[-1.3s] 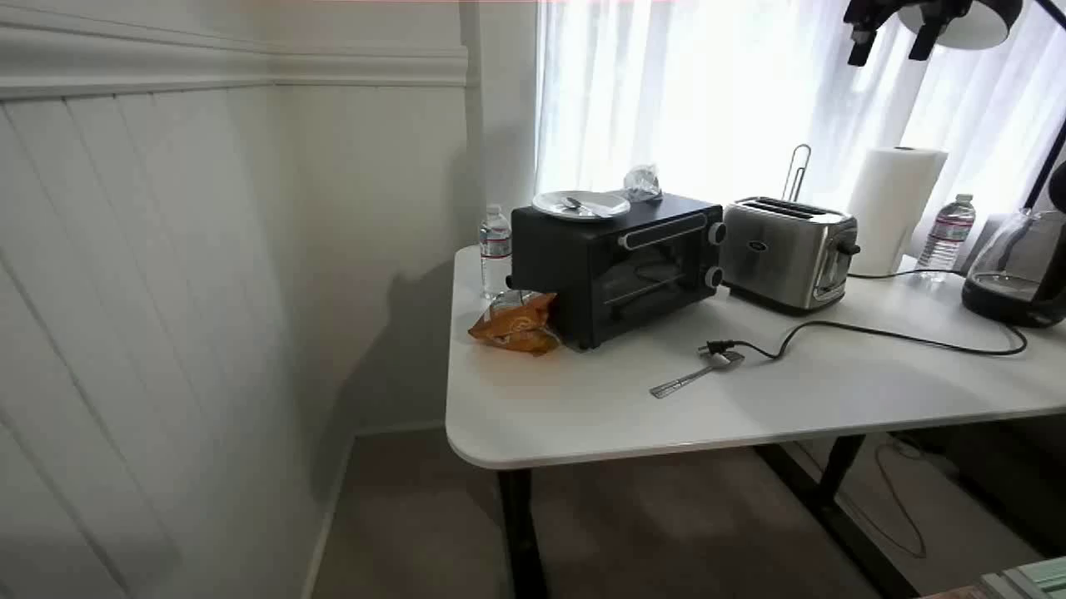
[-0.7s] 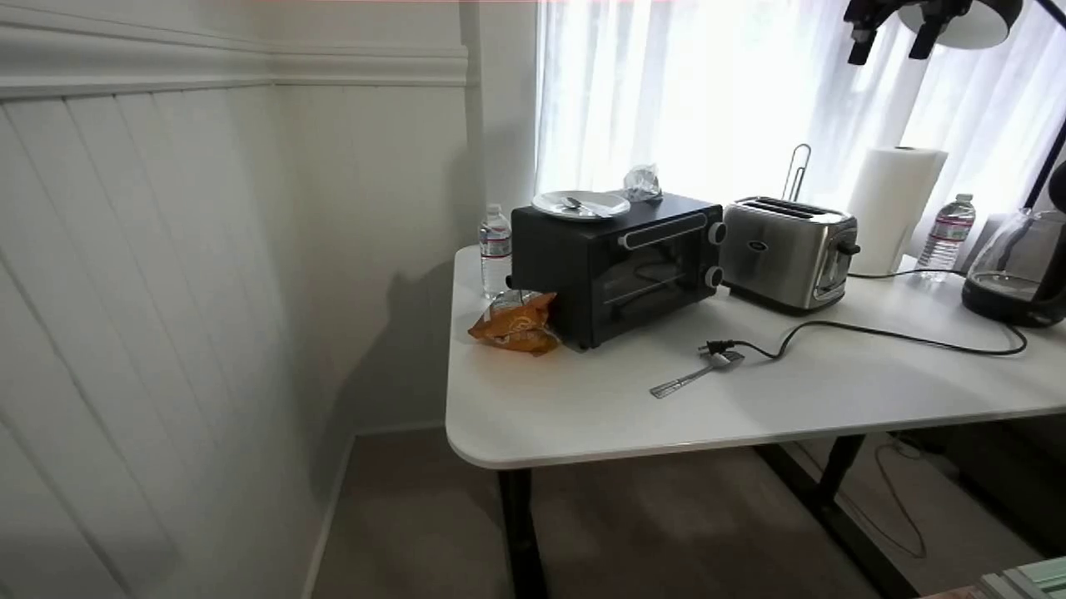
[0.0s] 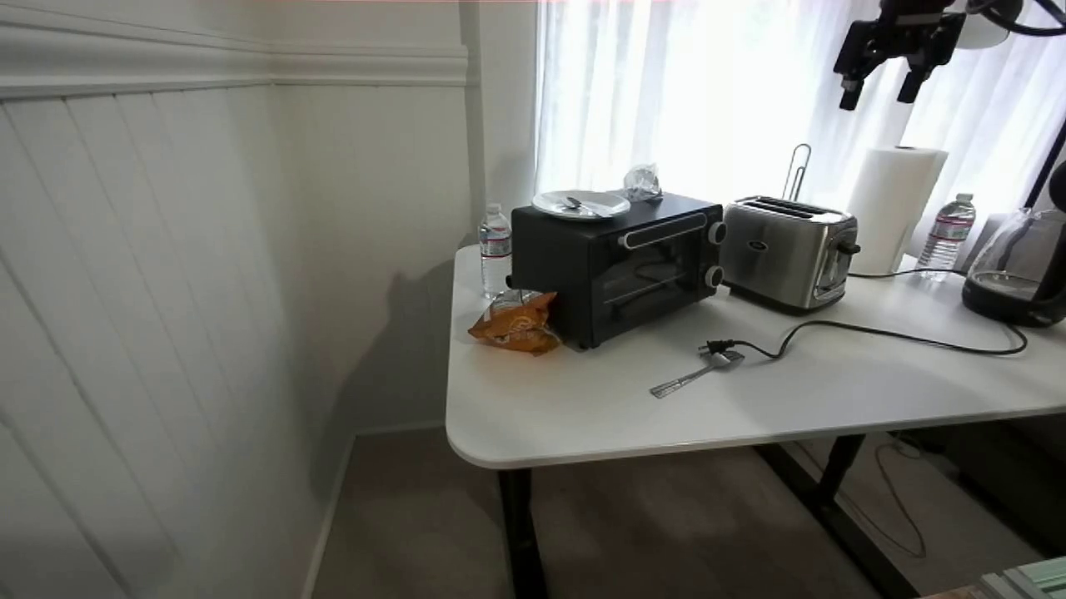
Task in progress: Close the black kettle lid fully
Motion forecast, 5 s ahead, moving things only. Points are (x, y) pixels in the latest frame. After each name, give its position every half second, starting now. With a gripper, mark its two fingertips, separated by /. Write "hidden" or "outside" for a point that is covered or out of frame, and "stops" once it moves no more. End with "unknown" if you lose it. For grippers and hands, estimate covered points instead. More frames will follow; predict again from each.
gripper: (904, 103)/(849, 110) (950, 140)/(886, 148) (1028, 143)/(953, 148) outside/(1016, 147) outside/(1039, 153) outside/(1039, 156) outside/(1043, 165) outside/(1064, 166) outside/(1063, 168) outside outside

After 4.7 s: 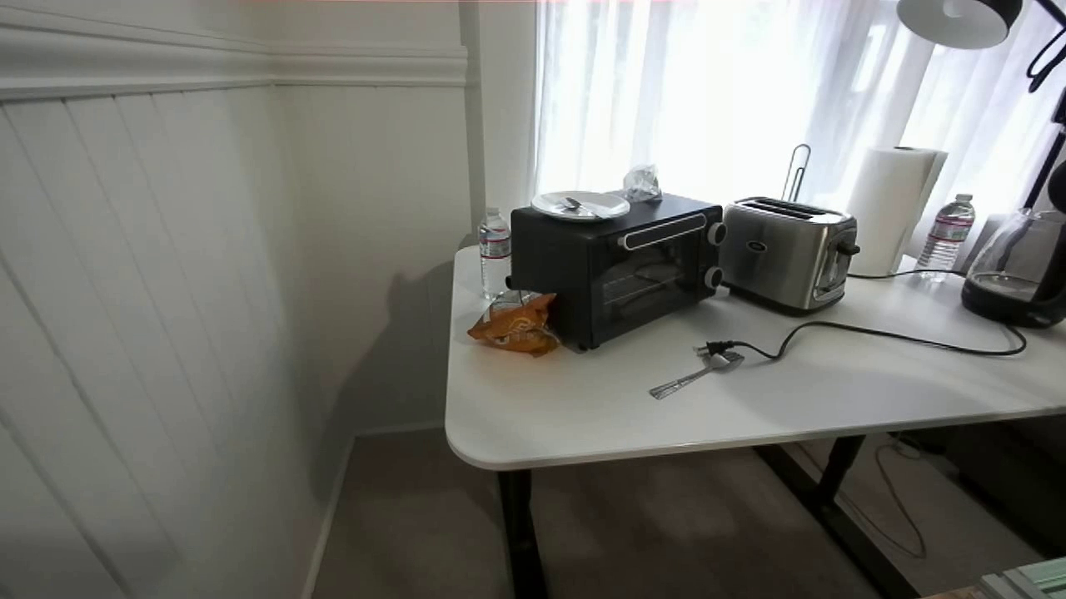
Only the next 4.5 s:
black kettle lid: (1063, 186) (1063, 186) (1063, 186) (1060, 189) (1053, 196) (1046, 210) stops
gripper: outside outside outside outside/(1043, 185) outside/(1032, 185) outside/(1018, 200) outside/(1018, 209) outside/(1022, 177) outside/(1047, 148) outside/(1048, 121)

